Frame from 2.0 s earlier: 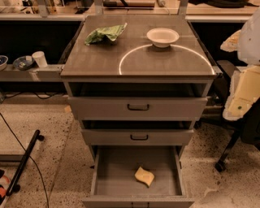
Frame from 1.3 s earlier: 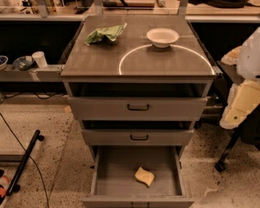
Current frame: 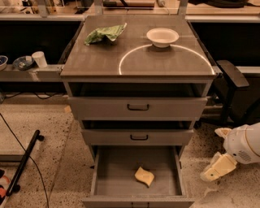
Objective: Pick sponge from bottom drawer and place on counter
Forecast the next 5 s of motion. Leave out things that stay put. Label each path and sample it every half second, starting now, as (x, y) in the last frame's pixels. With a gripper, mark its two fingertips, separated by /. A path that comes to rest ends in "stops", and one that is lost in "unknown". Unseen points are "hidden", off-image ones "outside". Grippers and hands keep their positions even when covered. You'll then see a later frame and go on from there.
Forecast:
robot gripper: (216, 131)/(202, 178) (203, 141)/(186, 188) (191, 151)/(171, 198) (178, 153)/(160, 200) (165, 155)/(150, 203) (150, 155)/(137, 199) (147, 157)/(134, 200) (143, 153)/(130, 191) (142, 149)/(129, 182) (143, 150)/(131, 180) (141, 153)/(132, 183)

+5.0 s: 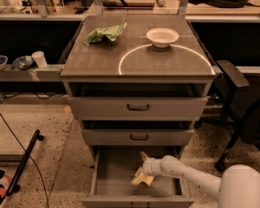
yellow sponge: (144, 177) (144, 177) (144, 177) (144, 177) (144, 177) (144, 177) (143, 177) (146, 167) (149, 158) (158, 156) (158, 159)
robot gripper: (141, 153)/(132, 183) (141, 155)/(134, 185) (144, 156)/(136, 184) (146, 158)/(138, 183) (147, 162)/(139, 184) (147, 167)/(141, 184) (148, 171)/(143, 184) (151, 161)/(146, 174) (153, 151)/(149, 165) (161, 149)/(157, 164) (161, 152)/(158, 168)

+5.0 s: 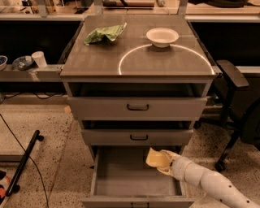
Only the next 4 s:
yellow sponge: (158, 159) (171, 136) (181, 110) (185, 88) (178, 76) (170, 64) (168, 54) (168, 53) (168, 52)
robot gripper: (161, 152)/(158, 168) (174, 128)/(169, 146) (185, 100)/(181, 120) (189, 76)/(186, 98) (181, 64)/(178, 87) (173, 52)/(171, 75) (172, 43)/(168, 65) (173, 41)/(168, 65) (173, 40)/(167, 64)

